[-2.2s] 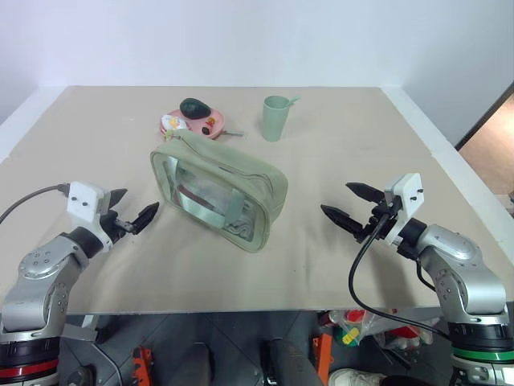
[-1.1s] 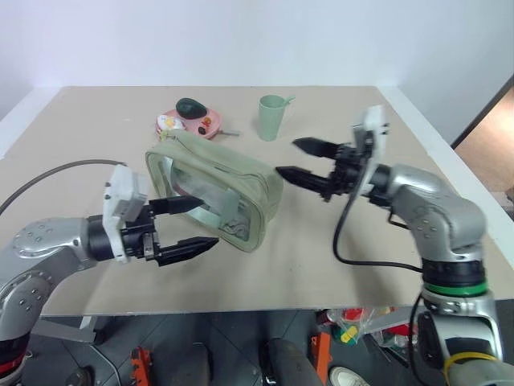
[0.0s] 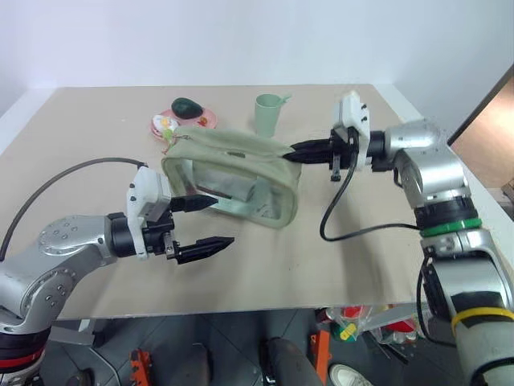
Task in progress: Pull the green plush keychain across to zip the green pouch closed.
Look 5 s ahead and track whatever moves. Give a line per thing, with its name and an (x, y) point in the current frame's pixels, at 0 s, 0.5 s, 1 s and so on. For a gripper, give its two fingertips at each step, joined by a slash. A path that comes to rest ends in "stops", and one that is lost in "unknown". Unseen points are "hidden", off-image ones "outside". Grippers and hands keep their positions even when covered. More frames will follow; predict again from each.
green pouch with clear window: (233, 175) (241, 175) (238, 175) (234, 174) (234, 174) (236, 174) (239, 179) (235, 181) (245, 172) (247, 177) (248, 180)
green plush keychain: (168, 137) (183, 133) (180, 134) (177, 134) (176, 134) (175, 138) (156, 164) (134, 179) (162, 153) (174, 155) (181, 156)
left gripper: (218, 200)/(234, 239) (219, 197)/(237, 234) (221, 192)/(238, 229) (223, 188)/(240, 226) (222, 189)/(238, 227) (221, 193)/(237, 230) (218, 195)/(235, 231) (216, 195)/(233, 232) (208, 191)/(226, 224) (153, 168)/(177, 181) (140, 158)/(165, 158)
right gripper: (290, 146)/(282, 156) (315, 116)/(304, 140) (308, 138)/(288, 165) (291, 170)/(270, 193) (286, 173)/(275, 179) (289, 170)/(279, 178) (298, 162)/(287, 172) (296, 157)/(284, 168) (306, 158)/(293, 167) (308, 168)/(295, 177) (310, 173)/(297, 182)

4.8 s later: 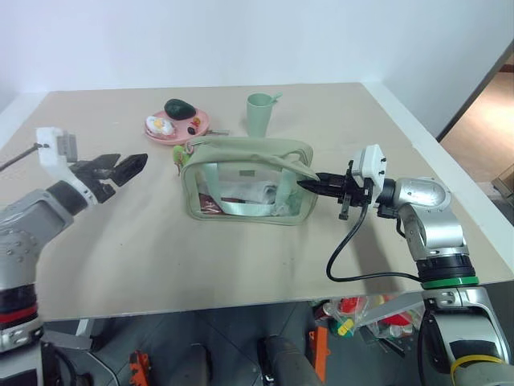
green pouch with clear window: (248, 180) (249, 180) (251, 179) (253, 179) (253, 179) (255, 179) (254, 178) (251, 177) (251, 177) (252, 177) (260, 176)
green plush keychain: (181, 156) (182, 156) (183, 154) (183, 151) (198, 113) (254, 140) (236, 147) (229, 149) (228, 150) (229, 146) (238, 147)
left gripper: (120, 154)/(148, 154) (158, 160)/(178, 161) (173, 156)/(184, 159) (178, 147)/(181, 151) (190, 101)/(194, 106) (248, 126)/(251, 131) (214, 127)/(231, 149) (174, 140)/(198, 162) (182, 152)/(202, 168) (193, 160)/(199, 163) (201, 163)/(206, 166)
right gripper: (309, 174)/(296, 183) (311, 173)/(298, 182) (313, 174)/(300, 183) (315, 175)/(302, 184) (315, 175)/(302, 184) (316, 175)/(303, 184) (313, 172)/(300, 181) (311, 171)/(298, 181) (310, 171)/(297, 181) (315, 167)/(296, 186) (313, 135)/(300, 173)

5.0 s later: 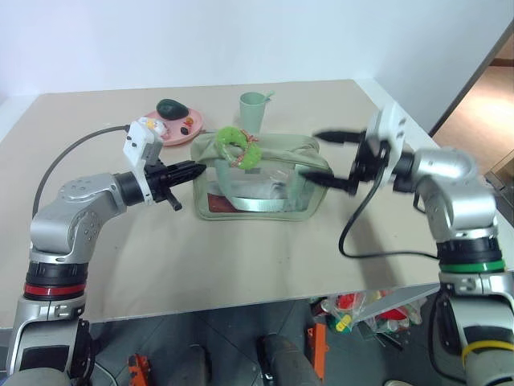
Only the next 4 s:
green pouch with clear window: (260, 176) (262, 177) (263, 178) (265, 178) (267, 178) (270, 176) stops
green plush keychain: (238, 147) (238, 151) (240, 152) (244, 147) (248, 141) (291, 127) (343, 140) (347, 170) (343, 167)
left gripper: (201, 163)/(206, 166) (202, 168)/(207, 171) (203, 170)/(208, 173) (205, 169)/(210, 172) (206, 168)/(212, 171) (209, 168)/(215, 171) (213, 166)/(219, 170) stops
right gripper: (313, 135)/(300, 173) (271, 126)/(257, 161) (244, 127)/(232, 152) (247, 126)/(238, 145) (249, 125)/(243, 137) (294, 113)/(288, 122) (346, 129)/(341, 137) (347, 165)/(346, 170) (345, 162)/(343, 168)

